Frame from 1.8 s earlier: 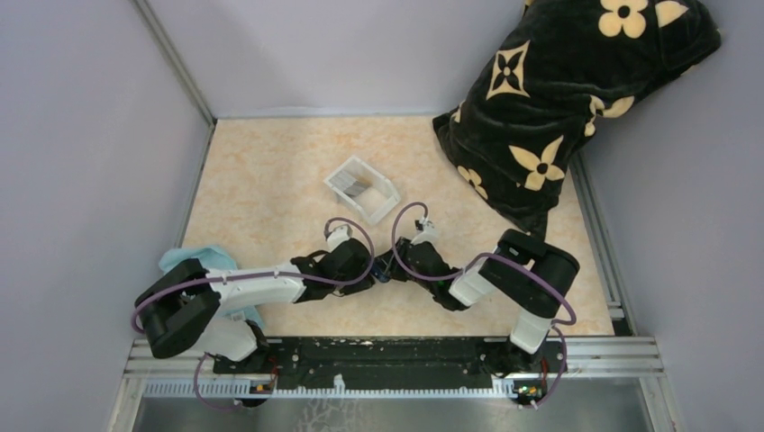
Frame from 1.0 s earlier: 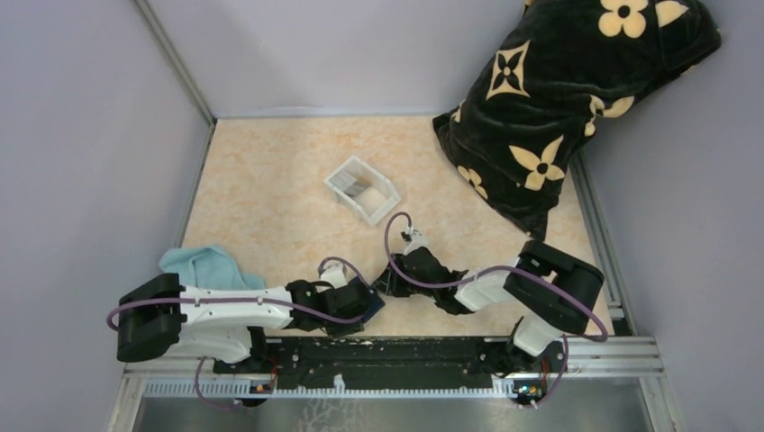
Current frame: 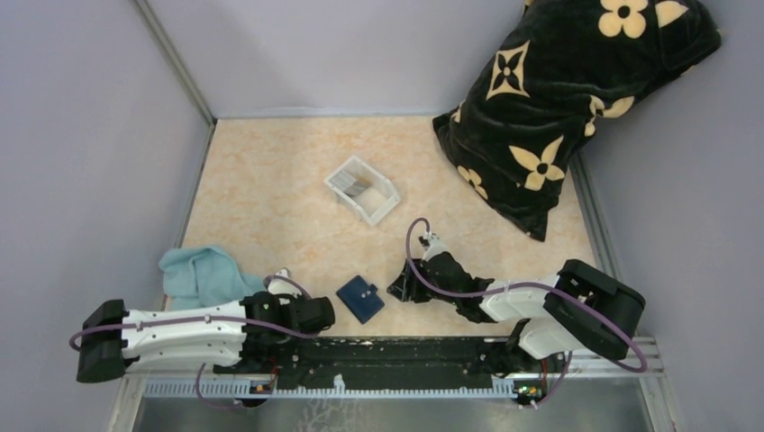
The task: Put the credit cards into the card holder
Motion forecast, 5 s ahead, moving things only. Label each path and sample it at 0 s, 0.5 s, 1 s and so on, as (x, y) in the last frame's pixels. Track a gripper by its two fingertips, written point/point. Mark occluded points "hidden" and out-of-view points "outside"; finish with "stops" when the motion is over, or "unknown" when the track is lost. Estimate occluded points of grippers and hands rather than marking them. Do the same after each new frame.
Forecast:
dark blue card holder: (361, 298) (362, 298) (370, 294) (373, 294) (376, 295) (379, 296) stops
robot's left gripper: (320, 323)/(323, 321) (337, 311)/(339, 309) (348, 297)/(350, 295) (354, 297)/(356, 295) (358, 298)/(360, 297) stops
robot's right gripper: (389, 287)/(400, 287) (378, 285)/(387, 284) (372, 286)/(380, 284) (385, 287)/(394, 286) (387, 292)/(396, 291) (385, 293)/(392, 292) (385, 292)/(392, 292) (383, 290)/(388, 290) stops

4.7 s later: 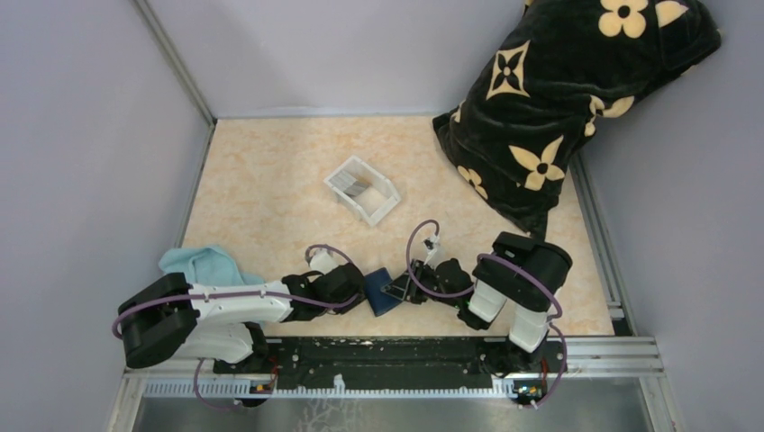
robot's right gripper: (382, 289)/(385, 289) (378, 285)/(382, 285) (377, 283)/(382, 283) (371, 295)/(380, 294) (379, 299)/(390, 297) (390, 293)/(402, 293) (397, 287)/(405, 289) (399, 286)/(405, 288) (397, 283)/(404, 287) stops

